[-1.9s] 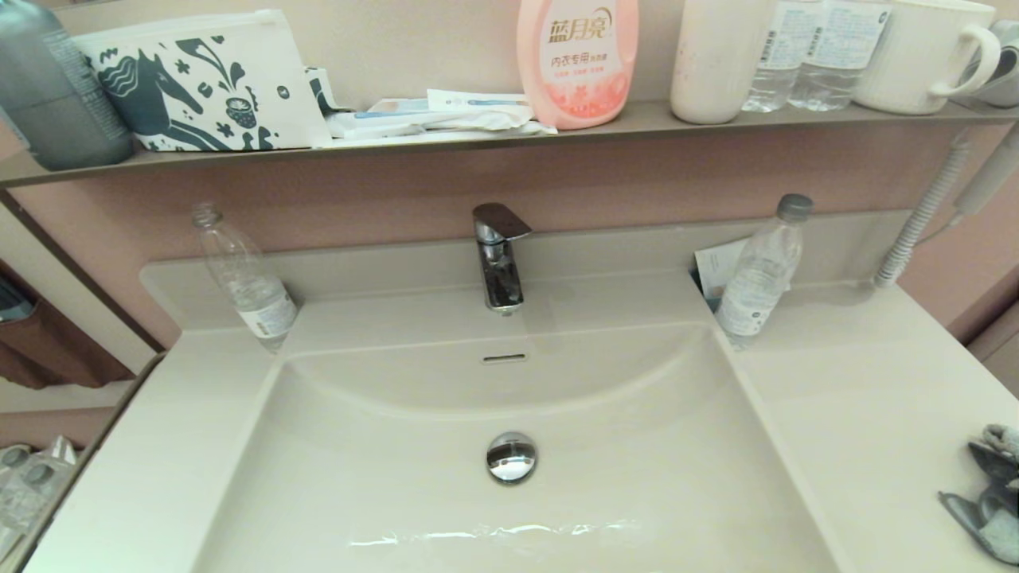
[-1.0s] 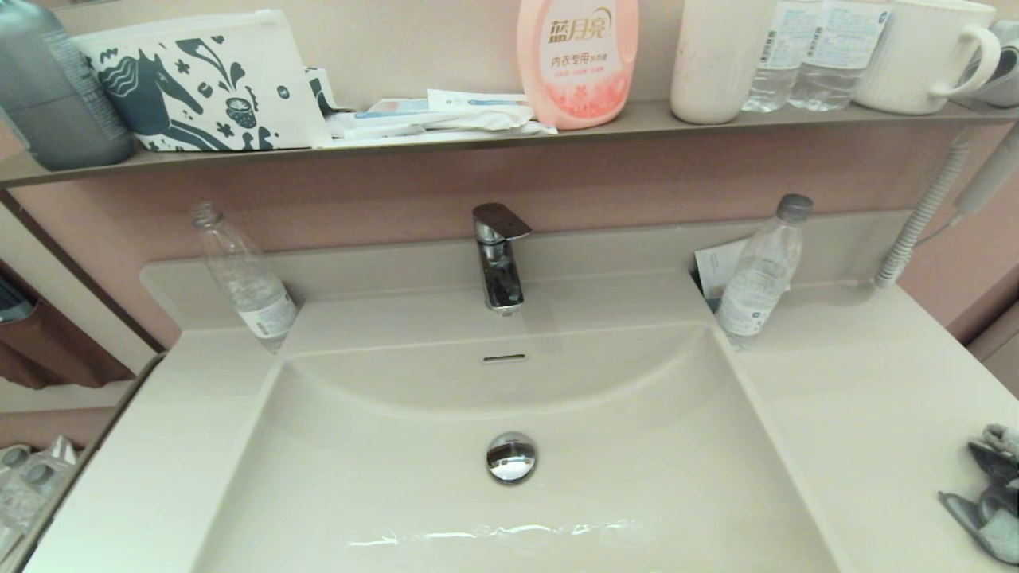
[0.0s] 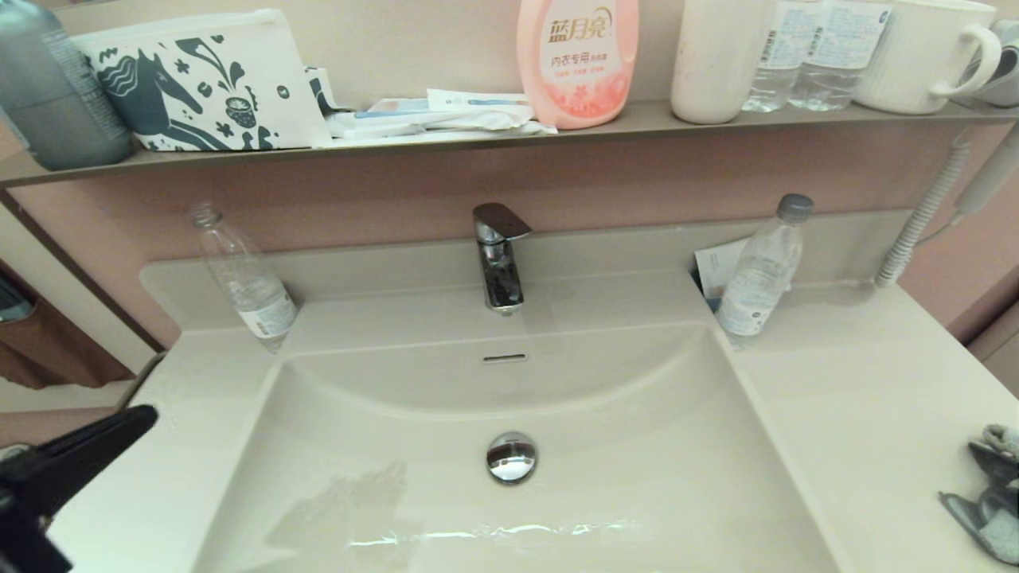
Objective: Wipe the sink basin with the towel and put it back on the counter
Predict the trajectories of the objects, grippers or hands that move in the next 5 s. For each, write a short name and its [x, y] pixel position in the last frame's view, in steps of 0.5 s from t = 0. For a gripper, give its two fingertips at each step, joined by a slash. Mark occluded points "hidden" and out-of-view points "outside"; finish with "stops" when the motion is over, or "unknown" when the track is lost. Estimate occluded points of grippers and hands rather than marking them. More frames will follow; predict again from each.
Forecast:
robot's left gripper: [149, 415]/[151, 415] [346, 309]/[347, 309] [445, 263]/[446, 263] [484, 249]/[485, 249] [496, 233]/[498, 233] [486, 209]/[487, 209] [487, 233]/[488, 233] [465, 223]/[467, 222] [461, 189]/[462, 189] [468, 175]/[470, 175] [490, 184]/[492, 184]

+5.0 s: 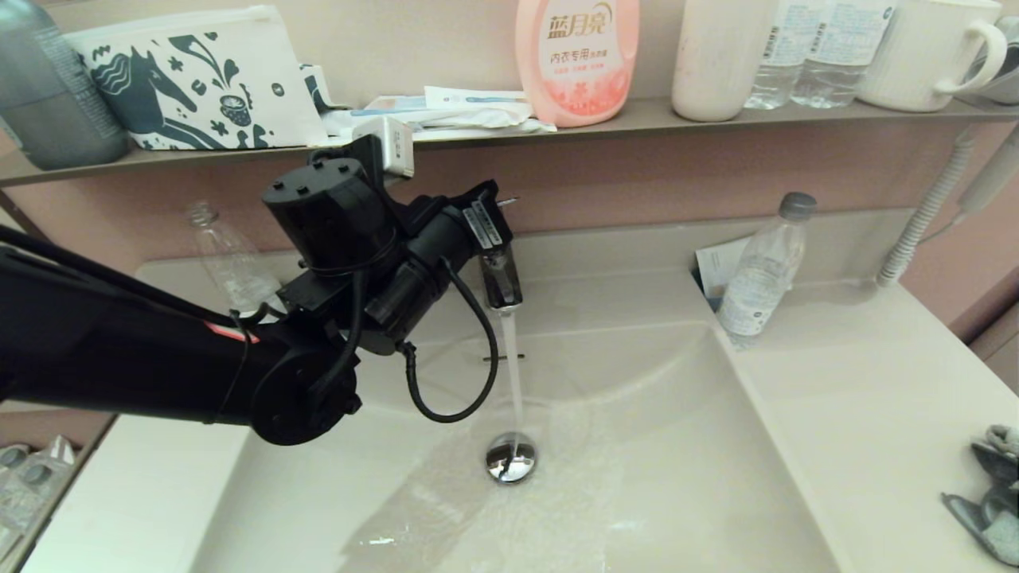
robot's left gripper: [490, 184]/[492, 184] [504, 210]/[506, 210] [508, 231]/[509, 231] [421, 314]/[422, 314] [191, 365]/[193, 365] outside outside outside stops

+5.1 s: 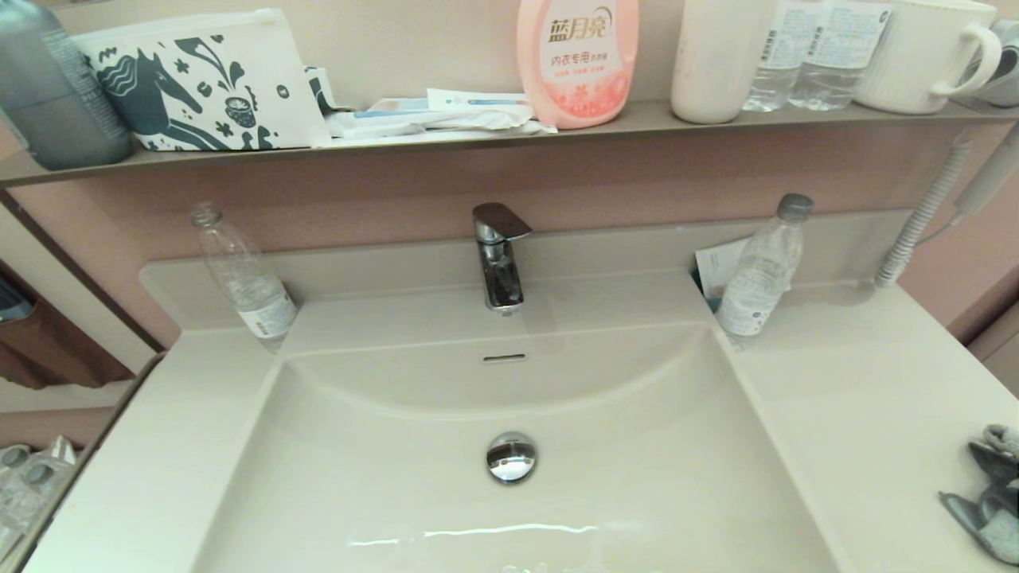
robot's right gripper: outside outside outside outside [992, 469]/outside [973, 464]/outside [965, 458]/outside [957, 440]/outside [954, 441]/outside [996, 439]/[1008, 440] outside

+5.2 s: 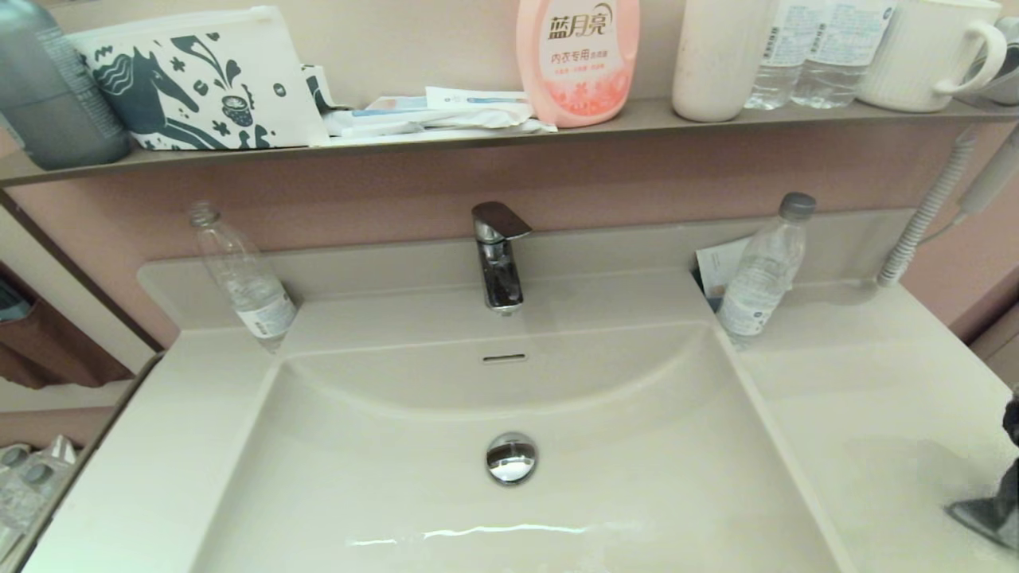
gray towel: [1001, 490] [982, 393] [819, 406] [659, 445] [677, 509] [699, 565] [678, 562] [628, 549] [545, 541] [487, 526] [465, 510]
robot's right gripper: outside outside [863, 240]/[867, 240] [634, 360]/[637, 359] [643, 442]/[647, 441] [662, 490]/[665, 488] [655, 512]/[658, 510] [592, 515]/[595, 514] [506, 511]/[509, 510] [439, 490]/[442, 489] [412, 456]/[415, 456]

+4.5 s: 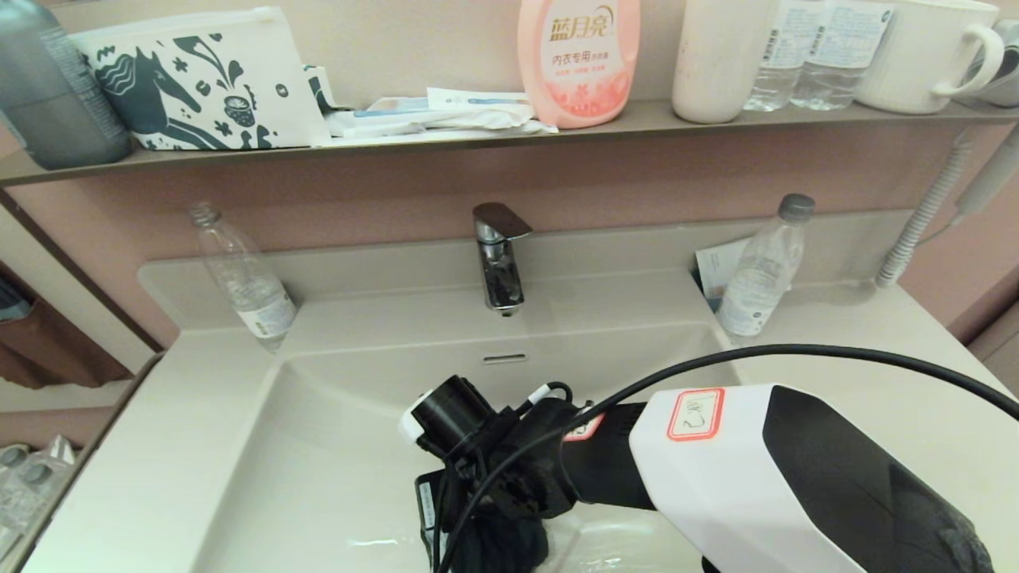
gray towel: [489, 527] [467, 511] [454, 491] [475, 460] [525, 435] [604, 473] [536, 502] [456, 530] [442, 513] [486, 450] [559, 475]
robot's right gripper: [442, 491]/[445, 490] [413, 460]/[416, 459] [434, 416]/[437, 415] [482, 406]/[485, 405] [555, 417]/[557, 416] [636, 468]/[639, 467] [578, 522]/[581, 520] [485, 498]/[488, 497] [470, 456]/[473, 455] [524, 417]/[527, 416] [603, 423]/[605, 422]

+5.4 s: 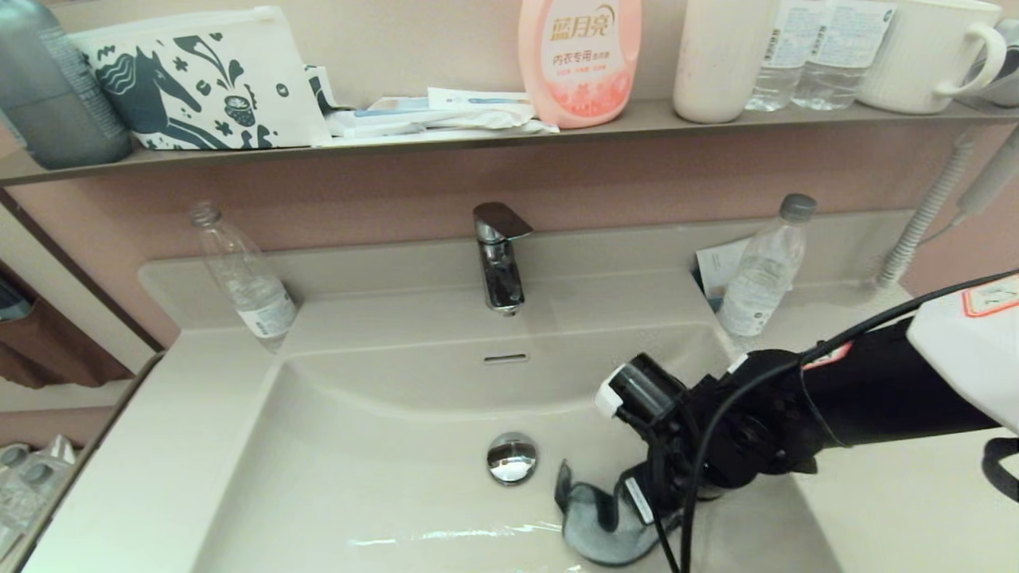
gray towel: [621, 514] [658, 514] [627, 452] [548, 404] [561, 407] [604, 395] [663, 372] [654, 312] [643, 271] [624, 286] [605, 300]
robot's right gripper: [649, 483]/[652, 482] [662, 452]/[665, 451] [603, 383]/[606, 382] [526, 343]/[529, 343] [551, 347]/[554, 346] [624, 335]/[626, 334] [678, 310]/[681, 309] [662, 224]/[665, 224] [626, 207]/[629, 207] [555, 243]/[558, 243] [563, 273]/[566, 273]

